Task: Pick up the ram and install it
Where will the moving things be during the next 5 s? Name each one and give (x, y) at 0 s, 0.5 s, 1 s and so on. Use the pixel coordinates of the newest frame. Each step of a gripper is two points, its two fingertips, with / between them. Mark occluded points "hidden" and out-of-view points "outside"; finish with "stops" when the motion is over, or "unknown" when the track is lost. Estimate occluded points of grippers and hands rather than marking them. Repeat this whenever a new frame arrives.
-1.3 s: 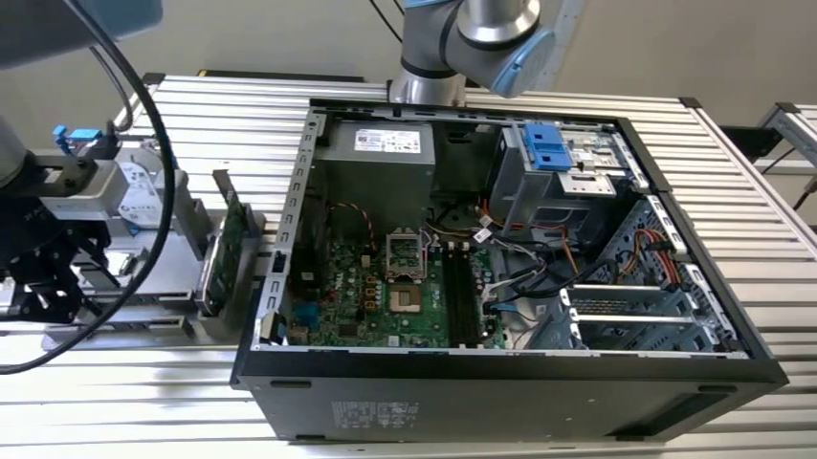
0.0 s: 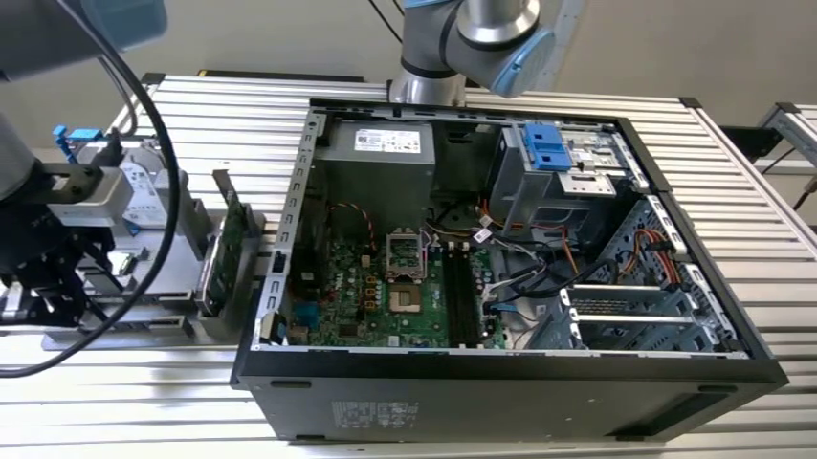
gripper: (81, 345)/(114, 270) (84, 346)/(116, 272) (87, 348)/(118, 274) (89, 350)/(119, 276) (91, 352)/(120, 278) (93, 351)/(122, 279) (95, 351)/(123, 279) (97, 352)/(125, 280) stops

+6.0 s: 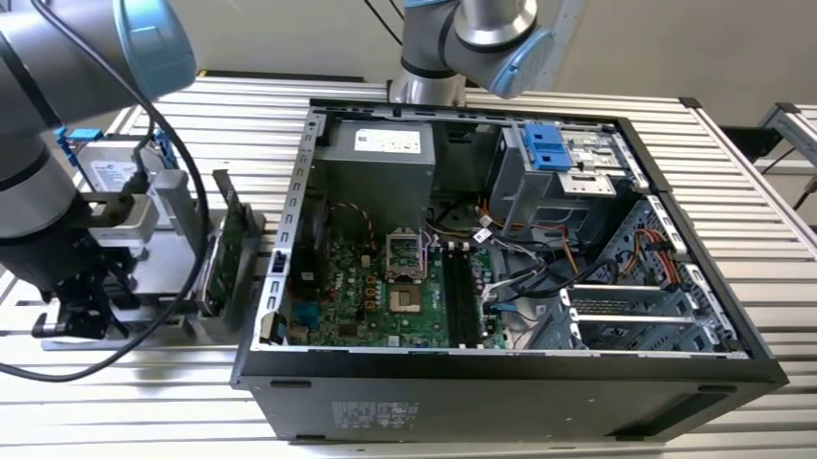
gripper: (105, 357)/(131, 288) (106, 359)/(132, 291) (107, 360)/(132, 292) (107, 361)/(133, 293) (108, 361)/(133, 293) (108, 362)/(133, 294) (107, 362)/(133, 294) (115, 350)/(130, 309) (126, 332)/(126, 332) stops

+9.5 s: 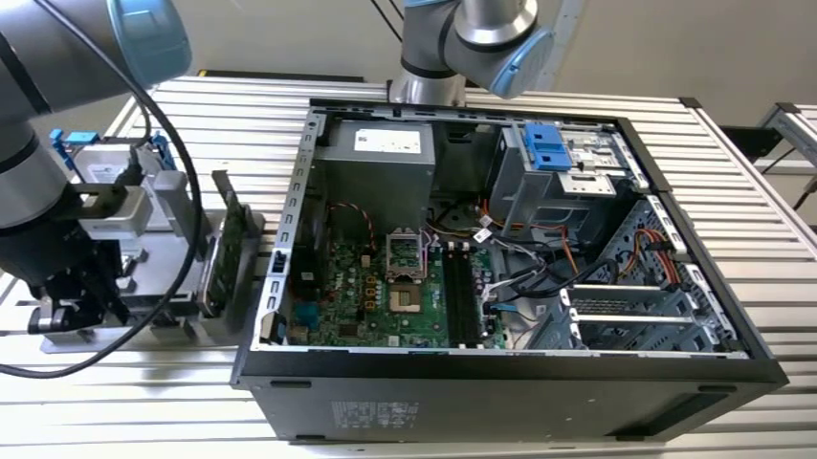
RAM stick: (110, 319) (108, 317) (107, 317) (105, 315) (105, 314) (104, 313) (103, 312) (102, 311) (100, 309) stops
gripper: (117, 324)/(117, 324) (116, 324)/(116, 324) (115, 322)/(115, 322) (114, 321)/(114, 321) (113, 320)/(113, 320) (112, 319)/(112, 319) (112, 318)/(112, 318) (110, 317)/(110, 317) (109, 315)/(109, 315) stops

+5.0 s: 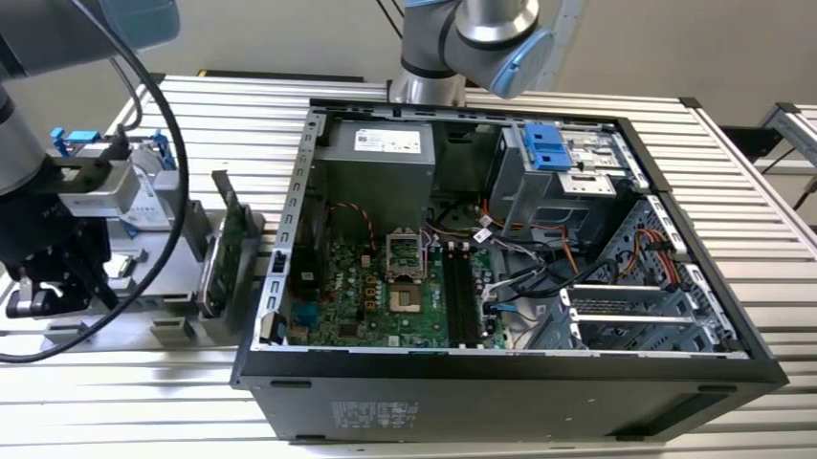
RAM stick: (97, 305) (95, 302) (92, 300) (90, 298) (88, 296) (86, 293) (84, 291) (82, 288) (79, 286) (77, 283) (74, 280)
gripper: (105, 311)/(105, 311) (103, 309)/(103, 309) (101, 307)/(101, 307) (99, 305)/(99, 305) (96, 302)/(96, 302) (94, 300)/(94, 300) (91, 297)/(91, 297) (88, 294)/(88, 294) (86, 292)/(86, 292) (83, 289)/(83, 289) (81, 286)/(81, 286)

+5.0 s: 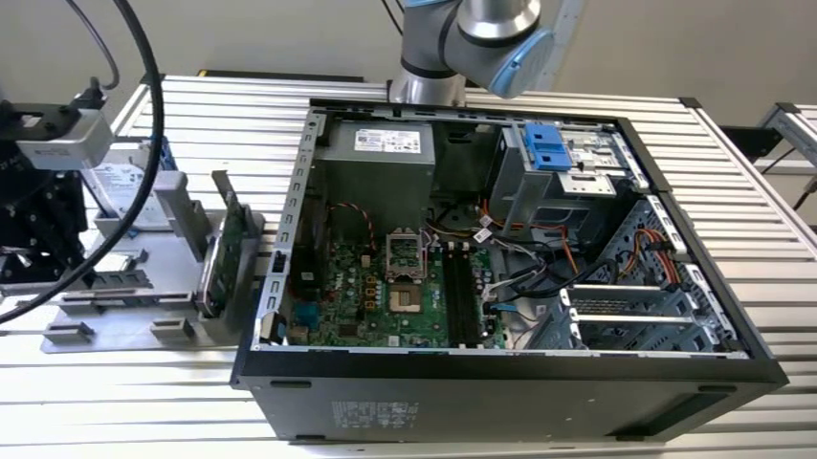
RAM stick: (74, 280) (71, 277) (68, 273) (66, 270) (64, 268) (61, 265) (59, 263) (56, 260) (54, 257) (51, 255) (48, 252)
gripper: (81, 286)/(81, 286) (78, 284)/(78, 284) (75, 281)/(75, 281) (73, 278)/(73, 278) (70, 275)/(70, 275) (67, 272)/(67, 272) (64, 269)/(64, 269) (62, 267)/(62, 267) (59, 264)/(59, 264) (56, 261)/(56, 261) (53, 258)/(53, 258)

